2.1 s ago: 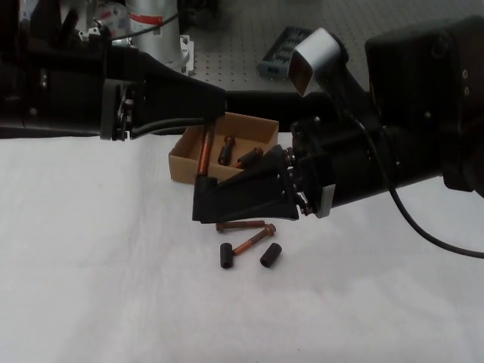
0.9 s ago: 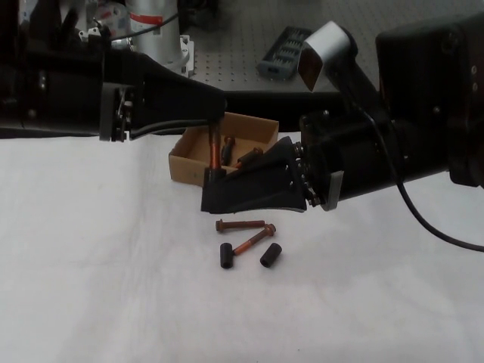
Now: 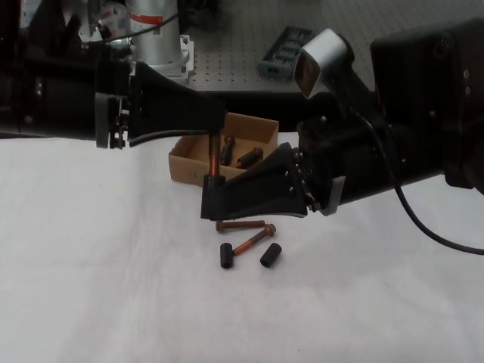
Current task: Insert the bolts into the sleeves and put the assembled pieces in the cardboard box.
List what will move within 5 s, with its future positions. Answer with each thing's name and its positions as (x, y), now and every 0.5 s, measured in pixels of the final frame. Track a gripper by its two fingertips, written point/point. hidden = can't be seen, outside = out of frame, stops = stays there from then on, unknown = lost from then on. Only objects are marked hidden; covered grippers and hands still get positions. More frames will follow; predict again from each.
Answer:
copper bolt: (215, 144) (214, 146) (215, 149) (213, 150) (212, 148) (213, 147) (217, 155) (219, 173) (220, 181) (230, 178) (241, 150)
black sleeve: (213, 195) (212, 197) (212, 200) (208, 201) (204, 199) (205, 196) (209, 193) (216, 190) (219, 187) (231, 172) (241, 144)
robot's left gripper: (218, 115)/(223, 113) (219, 119)/(222, 116) (219, 126)/(222, 123) (224, 126)/(226, 123) (224, 124)/(227, 123) (223, 120)/(227, 119) (228, 123)/(231, 123) (222, 152)/(226, 156) (223, 153)/(227, 157) (228, 140)/(235, 144) (132, 119)/(148, 118)
robot's right gripper: (208, 202)/(210, 203) (206, 201)/(207, 202) (208, 205)/(208, 207) (201, 204)/(201, 205) (199, 200)/(200, 201) (200, 200)/(201, 198) (205, 195)/(206, 189) (217, 190)/(219, 184) (218, 189)/(219, 183) (228, 175)/(230, 169) (238, 149)/(242, 145)

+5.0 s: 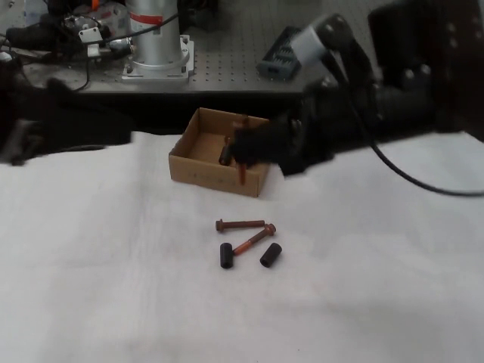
copper bolt: (241, 150) (231, 123) (239, 131) (238, 155) (237, 159) (240, 159) stops
black sleeve: (241, 144) (231, 118) (240, 126) (239, 153) (238, 158) (240, 159) stops
assembled bolt and sleeve: (226, 153) (226, 153) (226, 153) (221, 152) (216, 151) (224, 152) (230, 153) stops
robot's left gripper: (132, 119)/(148, 118) outside/(10, 118) outside/(0, 118) outside outside outside/(2, 139) (55, 236)/(81, 242) (64, 239)/(89, 246) stops
robot's right gripper: (238, 149)/(242, 145) (230, 117)/(236, 117) (236, 125)/(241, 126) (236, 138)/(252, 140) (261, 147)/(277, 146) (297, 190)/(314, 187) (334, 277)/(353, 267) (311, 279)/(335, 280) (251, 281)/(266, 287) (250, 244)/(270, 254) (261, 242)/(282, 252)

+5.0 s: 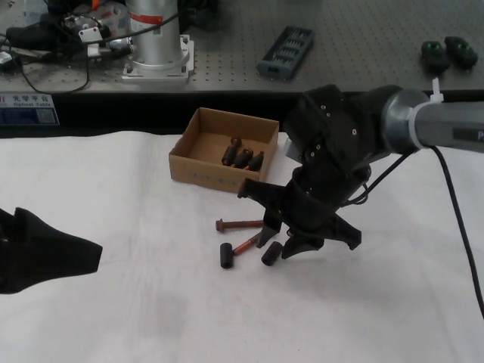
black sleeve: (271, 253) (271, 254) (271, 254) (271, 256) (269, 269) (324, 265) (389, 259) (422, 255) (425, 254) (438, 245) (444, 250)
robot's left gripper: (64, 236)/(88, 248) (63, 236)/(87, 249) (60, 235)/(85, 249) (61, 234)/(85, 250) (57, 234)/(82, 250) (101, 206)/(126, 224) (205, 257)/(227, 275) (271, 238)/(288, 255) (275, 223)/(291, 240) (270, 228)/(286, 245) (272, 230)/(288, 247)
robot's right gripper: (261, 242)/(282, 252) (262, 251)/(280, 260) (261, 254)/(279, 263) (263, 259)/(271, 263) (266, 273)/(273, 275) (323, 274)/(332, 274) (392, 267)/(401, 266) (424, 266)/(433, 264) (425, 267)/(433, 264) (444, 251)/(453, 250) (447, 272)/(456, 270)

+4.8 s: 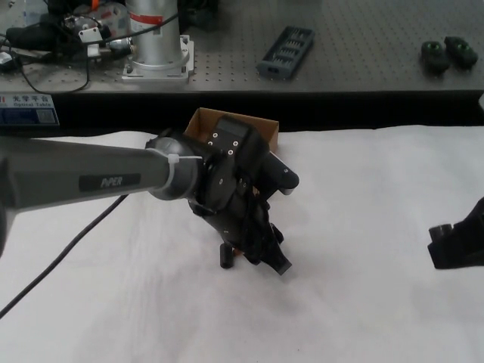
copper bolt: (255, 240) (260, 245) (263, 221) (253, 164) (243, 110) (239, 67) (236, 63) (237, 63) (237, 63) (237, 63) (234, 60)
black sleeve: (444, 244) (444, 259) (443, 266) (402, 257) (320, 219) (241, 165) (235, 132) (232, 139) (230, 142) (230, 138) (227, 131)
robot's left gripper: (271, 230)/(287, 247) (278, 236)/(284, 243) (281, 231)/(285, 235) (270, 160)/(275, 162) (250, 78)/(254, 77) (246, 46)/(249, 45) (246, 44)/(249, 43) (245, 42)/(248, 41) stops
robot's right gripper: (446, 254)/(455, 252) (447, 277)/(455, 275) (447, 277)/(455, 275) (402, 268)/(409, 266) (283, 214)/(287, 213) (235, 159)/(238, 159) (230, 136)/(233, 137) (229, 159)/(231, 160) (227, 148)/(229, 149) (226, 140)/(229, 141) (224, 132)/(226, 134)

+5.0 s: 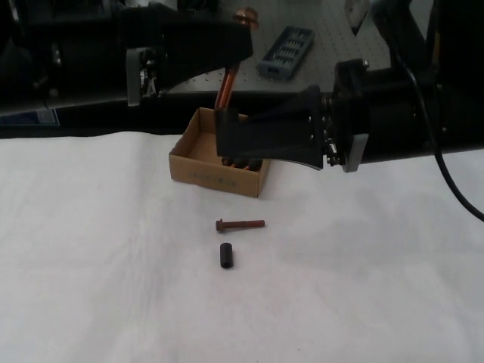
copper bolt: (234, 60) (233, 55) (237, 53) (241, 51) (235, 49) (222, 47) (224, 50) (235, 56) (244, 65) (250, 76) (257, 86)
black sleeve: (227, 131) (226, 128) (225, 125) (224, 123) (225, 124) (229, 127) (229, 127) (229, 124) (235, 123) (247, 123) (259, 123)
robot's left gripper: (244, 39)/(247, 38) (243, 37)/(246, 35) (242, 35)/(246, 33) (249, 33)/(252, 30) (253, 32)/(256, 30) (222, 28)/(225, 25) (243, 35)/(246, 33) (246, 37)/(249, 34) (246, 36)/(249, 34) (246, 36)/(250, 33) (254, 69)/(257, 67)
robot's right gripper: (224, 132)/(226, 134) (223, 129)/(226, 131) (222, 125)/(225, 126) (222, 123)/(224, 124) (221, 129)/(224, 130) (225, 134)/(228, 135) (225, 134)/(228, 135) (225, 132)/(228, 133) (226, 125)/(229, 126) (245, 114)/(247, 116) (264, 119)/(265, 121)

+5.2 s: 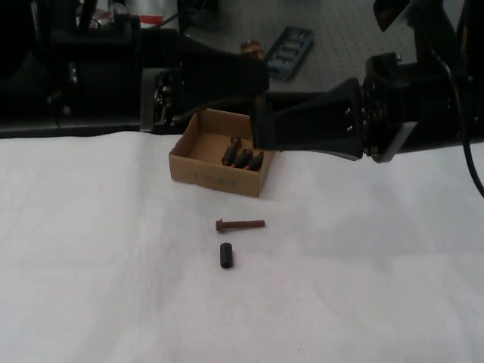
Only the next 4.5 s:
copper bolt: (259, 91) (278, 123) (262, 115) (240, 114) (237, 129) (231, 143) (218, 149) (205, 155) (208, 159) (216, 160)
black sleeve: (263, 123) (277, 110) (263, 104) (241, 105) (237, 122) (231, 137) (218, 144) (206, 152) (209, 156) (217, 157)
robot's left gripper: (254, 75)/(257, 73) (250, 98)/(262, 89) (212, 106)/(225, 89) (18, 142)/(38, 124) outside outside outside outside outside outside
robot's right gripper: (265, 122)/(266, 124) (275, 112)/(275, 114) (269, 102)/(271, 104) (231, 95)/(236, 98) (230, 139)/(235, 142) (227, 124)/(244, 131) (249, 136)/(268, 141) (314, 107)/(337, 101) (336, 142)/(360, 127) (408, 281)/(420, 252)

